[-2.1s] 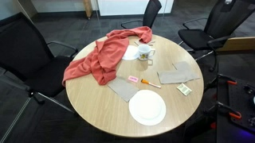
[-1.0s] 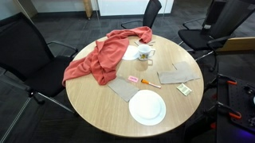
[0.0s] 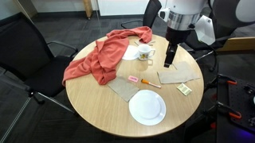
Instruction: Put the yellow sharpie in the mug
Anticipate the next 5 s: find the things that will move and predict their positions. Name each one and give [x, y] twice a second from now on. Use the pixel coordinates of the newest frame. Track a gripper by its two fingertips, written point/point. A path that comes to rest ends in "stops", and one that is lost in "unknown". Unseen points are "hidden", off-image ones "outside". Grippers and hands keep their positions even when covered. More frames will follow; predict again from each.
orange-capped marker: [151, 83] [151, 83] [151, 83] [151, 83] [151, 83] [151, 83] [151, 83] [150, 82] [148, 75] [150, 62] [156, 50]
gripper: [169, 54]/[166, 66] [169, 57]/[166, 69] [164, 68]/[161, 81] [158, 73]/[155, 84] [153, 73]/[149, 84] [152, 75]/[147, 86] [149, 79]/[146, 84] [147, 81]/[146, 82] [145, 73]/[144, 75] [147, 59]/[146, 61] [151, 48]/[150, 50]

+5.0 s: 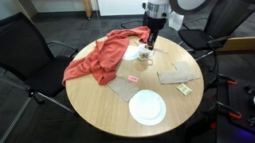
orange-capped marker: [156, 50] [157, 46] [157, 46] [158, 44] [158, 41] [158, 39] [157, 32] [156, 30] hidden hidden hidden
gripper: [151, 48]/[150, 50] [152, 45]/[151, 46] [152, 44]/[151, 46] [151, 40]/[150, 42] [155, 37]/[153, 39] [157, 34]/[155, 35] [159, 24]/[156, 24] [158, 23]/[156, 24] [154, 21]/[152, 21] [149, 27]/[146, 27] [147, 31]/[145, 31]

